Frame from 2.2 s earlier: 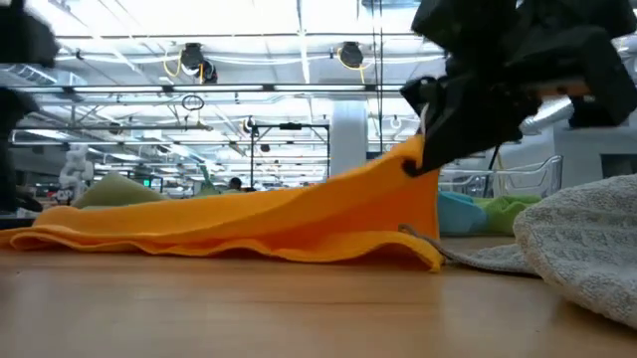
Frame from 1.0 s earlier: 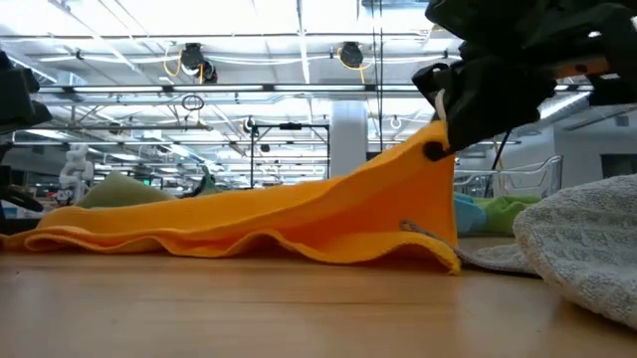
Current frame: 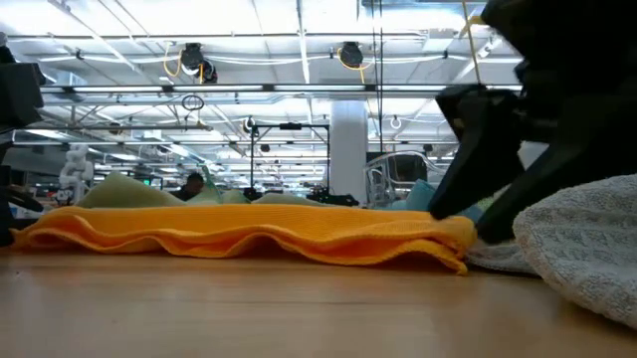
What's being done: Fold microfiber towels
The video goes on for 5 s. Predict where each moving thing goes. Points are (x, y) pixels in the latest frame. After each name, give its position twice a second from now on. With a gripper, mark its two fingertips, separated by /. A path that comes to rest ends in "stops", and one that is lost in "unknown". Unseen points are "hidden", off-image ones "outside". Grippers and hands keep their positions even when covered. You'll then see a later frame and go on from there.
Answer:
orange microfiber towel: (249, 233) (274, 216) (265, 131) (318, 41) (314, 33) (287, 75) (304, 87) (262, 164) (257, 188) (251, 199) (244, 217)
robot's left gripper: (7, 241)/(6, 242) outside (17, 50)/(17, 50) outside outside (113, 44)/(113, 44) outside (58, 24)/(58, 24) (83, 100)/(83, 101) (48, 123)/(48, 123) (27, 163)/(26, 163)
robot's right gripper: (469, 233)/(433, 214) (433, 215)/(431, 214) outside outside outside (435, 42)/(435, 42) outside (425, 51)/(425, 51) (420, 109)/(420, 109) (452, 139)/(452, 139) (481, 188)/(481, 188)

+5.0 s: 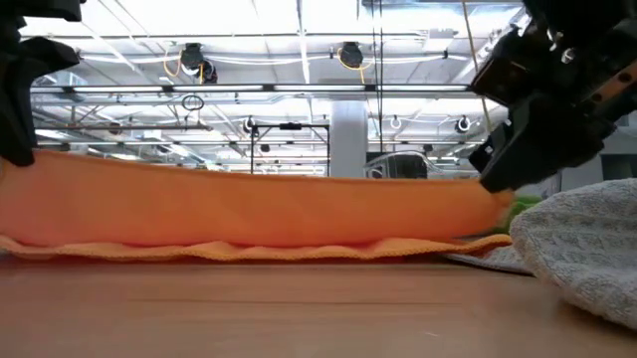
orange microfiber towel: (244, 217) (237, 232) (240, 239) (244, 241) (244, 241) (244, 241) (244, 241) (249, 239) (257, 236) (265, 233) (269, 232)
gray textured towel: (582, 252) (582, 252) (582, 252) (582, 252) (582, 252) (582, 252) (582, 252) (579, 249) (574, 245) (569, 240) (567, 243)
robot's left gripper: (27, 163)/(26, 163) (22, 187)/(15, 189) outside outside (242, 120)/(239, 117) (410, 122)/(421, 124) (503, 194)/(535, 213) (492, 245)/(507, 259) (477, 198)/(478, 198) (475, 188)/(478, 189) (465, 185)/(477, 186)
robot's right gripper: (481, 188)/(481, 188) (503, 196)/(494, 203) (559, 165)/(516, 193) (525, 160)/(504, 169) (494, 195)/(476, 196) (512, 218)/(491, 216) (522, 228)/(500, 224) (519, 225)/(498, 222) (493, 188)/(473, 191) (508, 156)/(475, 165) (534, 184)/(497, 190)

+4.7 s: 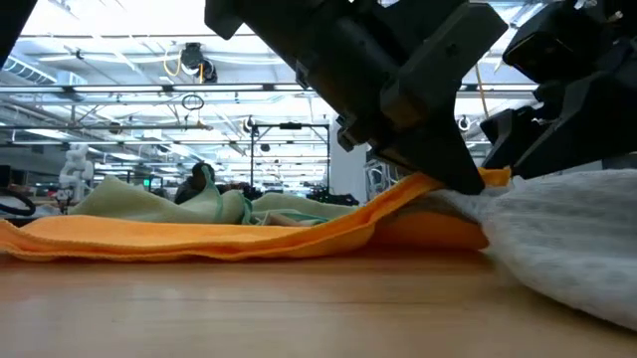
orange microfiber towel: (269, 232) (269, 232) (270, 230) (271, 229) (272, 228) (273, 229) (273, 226) (277, 214) (282, 199) (277, 186) (268, 170)
robot's left gripper: (470, 186)/(474, 187) (468, 186)/(473, 186) (459, 176)/(460, 176) (447, 157)/(447, 157) (433, 148)/(448, 153) (447, 143)/(480, 161) (474, 159)/(475, 160) (433, 97)/(434, 97) (372, 58)/(372, 58) (342, 17)/(342, 16) outside
robot's right gripper: (514, 173)/(481, 180) (568, 191)/(522, 198) (507, 161)/(477, 166) (467, 207)/(447, 203) (437, 194)/(436, 193) (445, 200)/(445, 200) (462, 191)/(454, 191) (511, 204)/(470, 187) (514, 213)/(458, 196) (456, 213)/(425, 194) (433, 148)/(425, 145)

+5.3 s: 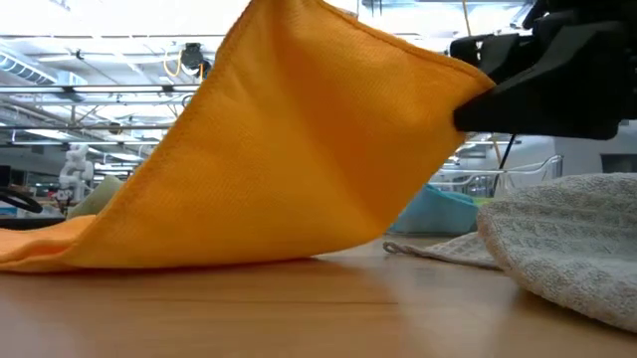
orange microfiber towel: (259, 162) (254, 157) (189, 124) (154, 109) (284, 85) (297, 86) (310, 88) (318, 75) (342, 72) (408, 130) (396, 173)
robot's left gripper: outside outside outside outside outside outside outside outside outside outside (302, 59)/(303, 58)
robot's right gripper: (451, 121)/(436, 118) (449, 97)/(446, 97) outside outside outside outside outside outside outside outside (413, 117)/(413, 117)

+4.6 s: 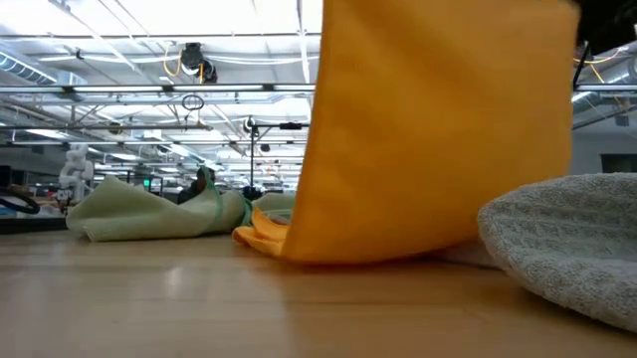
orange microfiber towel: (423, 144) (389, 180) (355, 217) (348, 225) (352, 234) (350, 237) (327, 239) (290, 241) (254, 242) (246, 243) (245, 243)
robot's left gripper: outside (293, 79)/(294, 79) (250, 175)/(251, 175) (261, 177)/(262, 177) (250, 162)/(266, 161) (338, 188)/(357, 186) (186, 224)/(187, 233) (189, 79)/(181, 72) (150, 199)/(103, 245) (149, 250)/(112, 290) (129, 265)/(126, 268)
robot's right gripper: outside (398, 126)/(398, 126) (360, 173)/(359, 173) (361, 173)/(360, 173) (358, 148)/(354, 150) (420, 101)/(407, 107) (497, 114)/(473, 122) (483, 126)/(451, 136) (424, 188)/(368, 178) (384, 218)/(347, 202) (402, 212)/(361, 197)

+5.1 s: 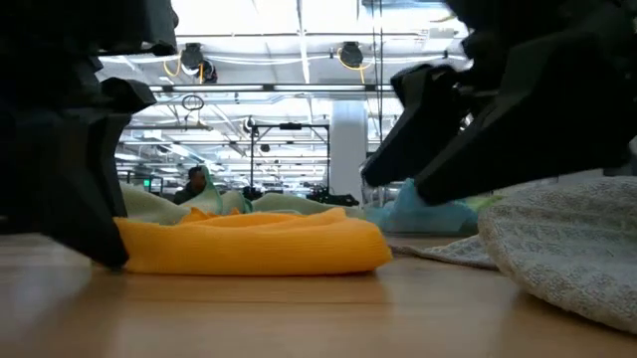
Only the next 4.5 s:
orange microfiber towel: (245, 243) (254, 227) (259, 209) (263, 191) (264, 190) (270, 184) (275, 211) (277, 182) (274, 189) (268, 209)
gray textured towel: (567, 250) (567, 250) (567, 250) (567, 254) (563, 265) (563, 260) stops
robot's left gripper: (129, 256)/(126, 258) (144, 206)/(143, 207) (171, 190)/(171, 190) (195, 135)/(195, 135) (200, 132)/(200, 132) (166, 112)/(166, 110) (225, 173)/(225, 173) (215, 108)/(215, 106) (192, 165)/(192, 165) (193, 189)/(194, 189)
robot's right gripper: (412, 195)/(370, 182) (434, 198)/(388, 175) (388, 220)/(348, 184) (368, 193)/(338, 165) (334, 196)/(326, 174) (372, 140)/(368, 140) (341, 185)/(340, 184) (395, 120)/(390, 122) (329, 140)/(328, 141) (322, 166)/(321, 167)

